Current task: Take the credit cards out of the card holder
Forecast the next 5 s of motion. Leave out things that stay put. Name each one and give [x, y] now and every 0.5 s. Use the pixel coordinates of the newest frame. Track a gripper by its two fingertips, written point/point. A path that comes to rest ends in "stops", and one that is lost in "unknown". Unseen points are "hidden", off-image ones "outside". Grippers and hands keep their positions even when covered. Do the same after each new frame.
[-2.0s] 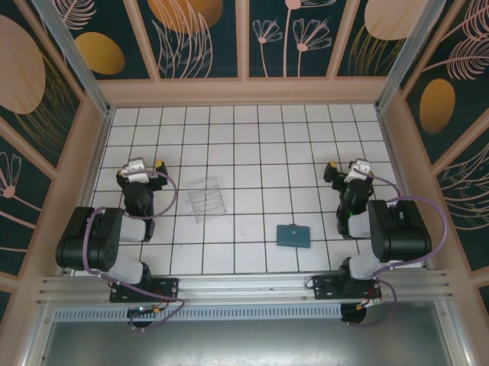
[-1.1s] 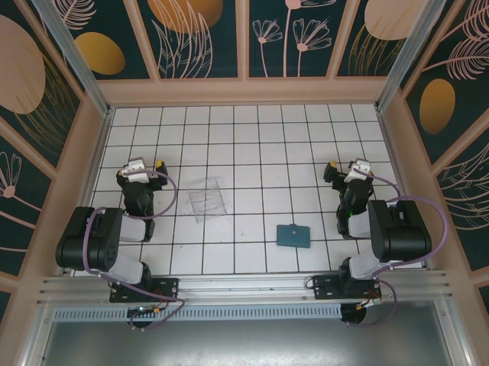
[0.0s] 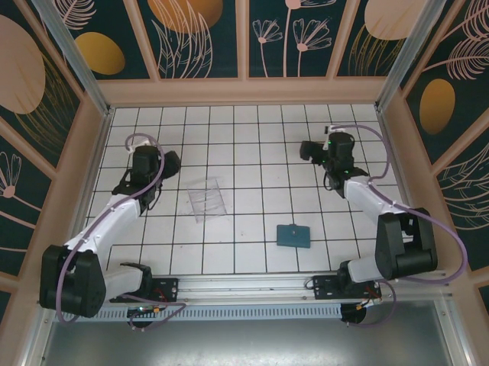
clear acrylic card stand: [207, 200] [207, 200] [207, 200] [213, 188] [237, 171] [246, 174] stops
teal card holder: [293, 236] [293, 236] [293, 236] [293, 236] [293, 236] [293, 236] [293, 236] [288, 239] [274, 241] [259, 235] [244, 229]
robot's left gripper: [153, 165]/[172, 157] [180, 188]/[188, 183] [186, 193]/[190, 190] [194, 182]/[195, 181] [228, 158]/[228, 158] [229, 162]/[233, 162] [223, 160]/[233, 159] [217, 176]/[228, 175] [209, 181]/[220, 179] [198, 188]/[209, 186] [211, 216]/[219, 213]
robot's right gripper: [308, 144]/[332, 148] [295, 164]/[319, 166] [297, 163]/[321, 165] [299, 163]/[323, 166] [303, 165]/[328, 167] [305, 168]/[330, 170] [300, 185]/[321, 191] [283, 233]/[306, 239] [259, 246]/[283, 252] [224, 242]/[248, 244] [231, 239]/[249, 227]

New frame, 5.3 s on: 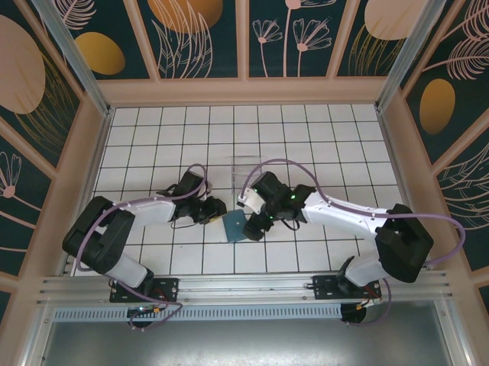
robot's left gripper: [219, 216]/[226, 213] [223, 207]/[229, 204] [223, 211]/[225, 209] [228, 213]/[229, 212] [229, 216]/[231, 215] [232, 217]/[233, 216] [236, 217]/[238, 216] [234, 216]/[237, 215] [231, 216]/[234, 214] [228, 214]/[231, 212] [228, 210]/[232, 208]
robot's right gripper: [247, 231]/[258, 210] [250, 229]/[252, 210] [239, 222]/[240, 210] [238, 228]/[239, 218] [240, 228]/[241, 220] [242, 227]/[242, 222] [246, 228]/[247, 224] [257, 221]/[262, 213] [248, 210]/[262, 210] [246, 220]/[260, 222] [259, 227]/[259, 227]

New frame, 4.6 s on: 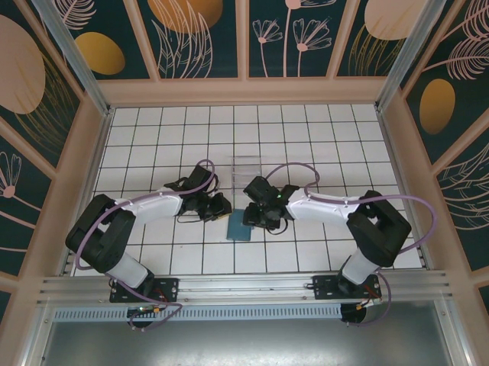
teal card holder: [239, 225] [239, 225] [237, 223] [237, 222] [237, 221] [238, 221] [242, 224] [246, 227] [252, 226] stops
pale pink credit card: hidden hidden hidden hidden hidden [239, 220] [246, 223] [253, 226] stops
robot's left gripper: [227, 214]/[231, 212] [228, 211]/[233, 209] [228, 213]/[242, 210] [227, 212]/[241, 210] [224, 213]/[237, 211] [221, 211]/[232, 210] [212, 219]/[222, 218] [209, 227]/[217, 226] [216, 209]/[224, 208] [241, 201]/[247, 199] [251, 206]/[256, 205]
robot's right gripper: [249, 222]/[261, 224] [258, 226]/[258, 226] [249, 218]/[249, 218] [248, 216]/[248, 216] [249, 217]/[249, 217] [258, 220]/[258, 220] [272, 223]/[272, 223] [279, 230]/[279, 230] [276, 216]/[282, 218] [264, 212]/[269, 213] [263, 227]/[267, 228]

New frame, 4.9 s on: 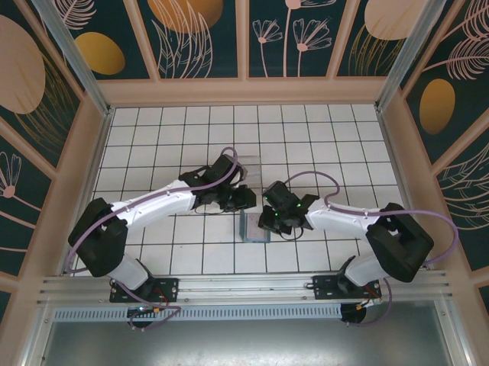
robot's left gripper: [250, 206]/[255, 204] [241, 215]/[246, 214] [235, 229]/[240, 228] [240, 228]/[245, 226] [243, 229]/[248, 227] [244, 229]/[247, 228] [243, 229]/[245, 228] [242, 226]/[245, 225] [245, 225]/[248, 224] stops

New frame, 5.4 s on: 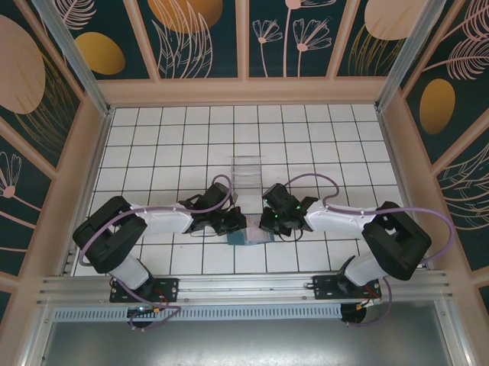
pale pink credit card: [255, 228] [253, 228] [253, 228] [253, 228] [244, 223] [236, 219] hidden hidden hidden hidden hidden
robot's left gripper: [246, 226]/[246, 226] [242, 228]/[244, 227] [244, 230]/[247, 228] [246, 229]/[246, 229] [237, 227]/[237, 226] [231, 217]/[231, 217] [229, 202]/[230, 202] [235, 176]/[235, 176] [241, 175]/[241, 175] [243, 174]/[243, 175] [246, 173]/[246, 174]
robot's right gripper: [264, 227]/[265, 227] [265, 228]/[266, 228] [265, 228]/[266, 228] [265, 228]/[266, 228] [265, 228]/[266, 228] [266, 228]/[268, 229] [266, 225]/[269, 225] [273, 217]/[276, 217] [279, 211]/[282, 211] stops

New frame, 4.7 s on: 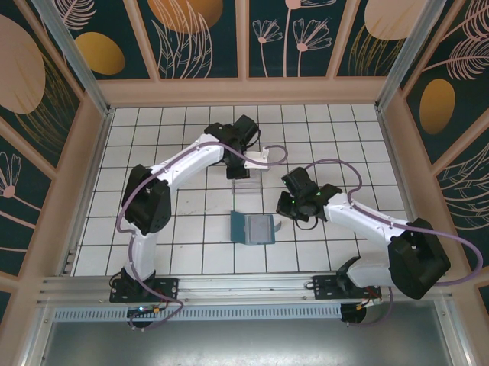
robot's left gripper: [243, 173]/[243, 174] [245, 176]/[245, 177] [246, 174]/[246, 180] [252, 165]/[252, 172] [249, 167]/[256, 171] [251, 182]/[257, 182] [258, 211]/[266, 211] [254, 225]/[264, 226] [253, 227]/[265, 228] [250, 227]/[264, 230] [252, 227]/[259, 228]
robot's right gripper: [281, 210]/[284, 211] [283, 211]/[286, 212] [283, 211]/[286, 212] [283, 210]/[286, 211] [282, 209]/[285, 210] [274, 214]/[277, 215] [278, 223]/[281, 224] [279, 224]/[282, 225] stops

